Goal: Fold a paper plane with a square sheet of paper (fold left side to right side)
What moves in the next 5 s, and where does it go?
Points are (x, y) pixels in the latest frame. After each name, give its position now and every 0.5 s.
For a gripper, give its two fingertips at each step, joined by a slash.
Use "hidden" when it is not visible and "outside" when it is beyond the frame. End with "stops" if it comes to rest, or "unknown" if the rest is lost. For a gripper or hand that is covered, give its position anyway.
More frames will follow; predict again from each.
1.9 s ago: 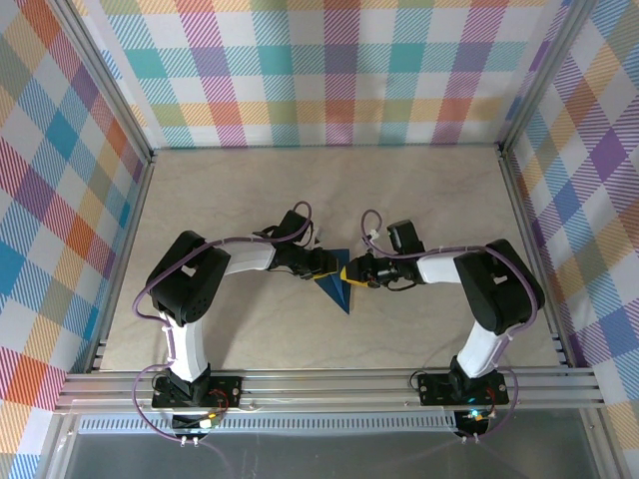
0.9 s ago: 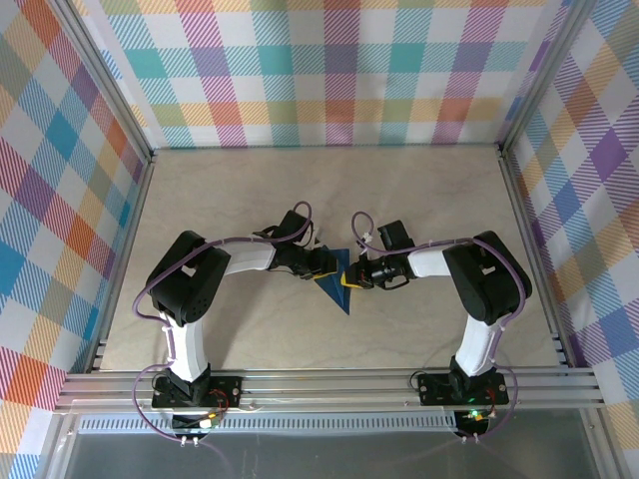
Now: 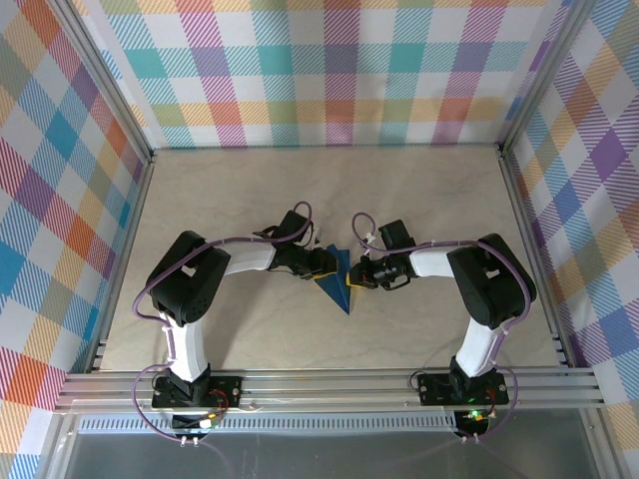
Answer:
robot's left gripper: (327, 273)/(336, 271) (327, 273)/(336, 271) (328, 265)/(338, 263) (339, 260)/(340, 260) (338, 266)/(339, 266) stops
robot's right gripper: (348, 283)/(349, 283) (349, 284)/(349, 284) (349, 284)/(349, 284) (348, 283)/(349, 284) (348, 284)/(349, 284) (348, 284)/(348, 284) (346, 279)/(349, 280) (348, 273)/(348, 273) (337, 296)/(338, 296) (342, 304)/(343, 304) (343, 306)/(344, 306)

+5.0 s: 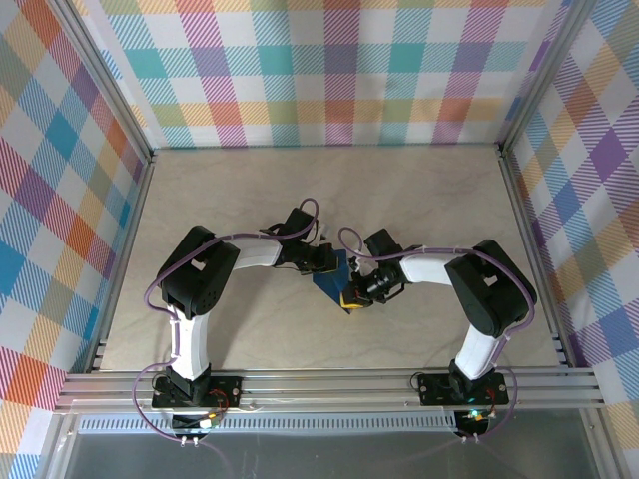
robot's right gripper: (343, 306)/(344, 306) (343, 308)/(343, 309) (347, 310)/(347, 310) (357, 318)/(357, 318) (343, 295)/(343, 295) stops

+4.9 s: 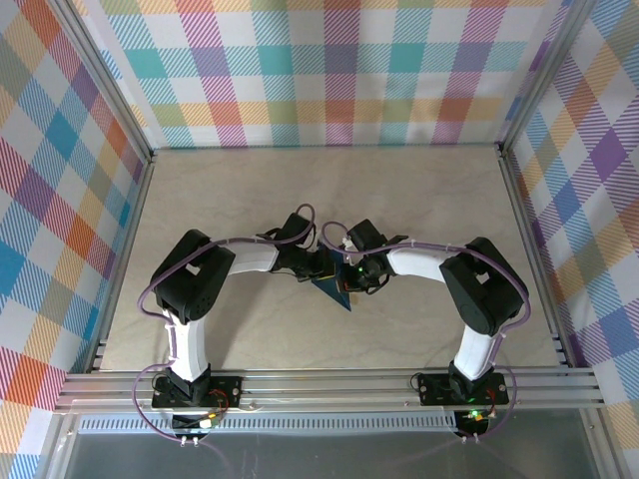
robot's left gripper: (332, 272)/(332, 272) (322, 261)/(322, 261) (314, 248)/(314, 248) (300, 238)/(301, 238) (328, 256)/(329, 256) (328, 261)/(329, 261) stops
robot's right gripper: (344, 293)/(345, 293) (341, 288)/(341, 288) (340, 287)/(340, 287) (340, 286)/(340, 286) (340, 286)/(340, 286) (340, 289)/(340, 289) (332, 283)/(332, 283) (333, 282)/(333, 282) (339, 288)/(339, 288) (346, 294)/(346, 294) (350, 299)/(350, 299)

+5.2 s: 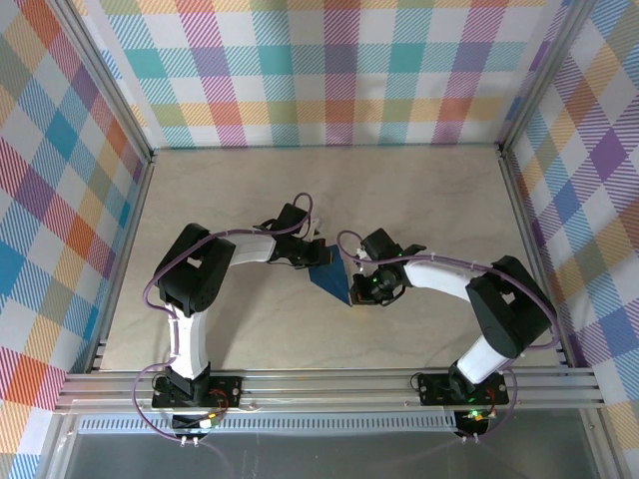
blue folded paper: (329, 272) (329, 272) (329, 272) (328, 272) (327, 270) (326, 269) (329, 265) (329, 258) (326, 250) (323, 242) (326, 239)
robot's left gripper: (328, 261)/(329, 261) (328, 261)/(329, 261) (328, 261)/(329, 261) (328, 261)/(329, 261) (323, 253)/(328, 252) (301, 239)/(309, 239) (281, 240)/(291, 239) (285, 224)/(297, 227) (312, 231)/(319, 234) (318, 232)/(320, 233) (322, 229)/(322, 229)
robot's right gripper: (354, 302)/(355, 302) (340, 290)/(340, 290) (345, 298)/(345, 298) (351, 305)/(352, 305) (356, 295)/(365, 295) (341, 270)/(353, 268) (342, 270)/(342, 270) (339, 249)/(339, 249) (333, 245)/(334, 245) (334, 248)/(335, 246) (348, 248)/(357, 240)

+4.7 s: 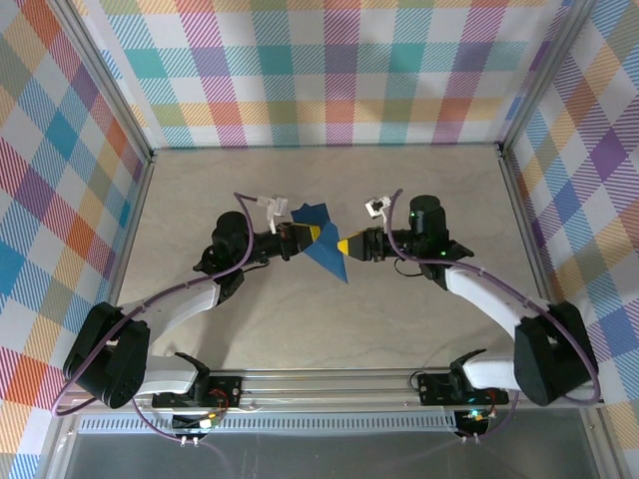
blue folded paper: (321, 238) (329, 240) (338, 241) (347, 241) (357, 241) (356, 253) (352, 266) stops
robot's left gripper: (319, 230)/(320, 230) (327, 229)/(327, 230) (331, 231)/(331, 231) (320, 225)/(326, 230) (269, 223)/(285, 228) (233, 233)/(253, 234) (233, 235)/(254, 236) (263, 237)/(280, 239) (312, 251)/(326, 251) (328, 254)/(338, 252) (338, 254)/(341, 253)
robot's right gripper: (340, 245)/(344, 241) (345, 257)/(353, 250) (344, 255)/(346, 252) (349, 248)/(349, 248) (357, 246)/(358, 246) (368, 250)/(369, 249) (343, 272)/(351, 264) (352, 256)/(373, 248) (366, 248)/(396, 249) (384, 246)/(409, 256) (378, 241)/(400, 250)

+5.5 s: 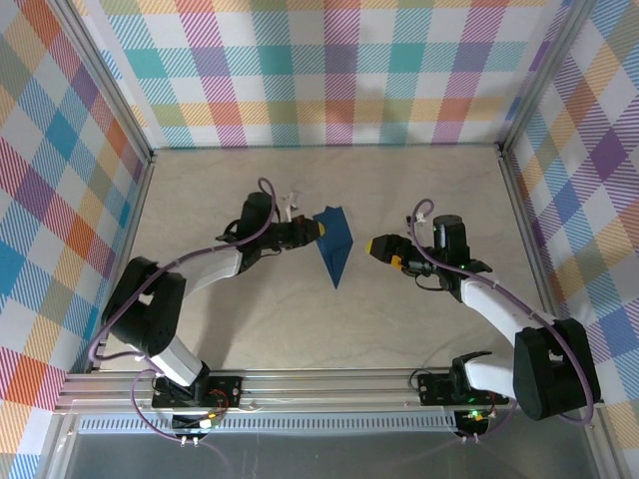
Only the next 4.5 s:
blue folded paper: (334, 242) (337, 247) (339, 251) (340, 255) (342, 260) (343, 270) (343, 280) stops
robot's left gripper: (323, 230)/(323, 230) (326, 234)/(326, 234) (327, 239)/(327, 239) (328, 240)/(328, 240) (330, 243)/(330, 243) (325, 260)/(329, 259) (314, 253)/(324, 257) (344, 286)/(356, 297) (345, 289)/(358, 302) (340, 288)/(352, 300)
robot's right gripper: (368, 249)/(385, 256) (349, 246)/(359, 248) (346, 241)/(353, 241) (348, 236)/(354, 236) (351, 234)/(354, 234) (350, 247)/(350, 247) (352, 256)/(352, 256) stops

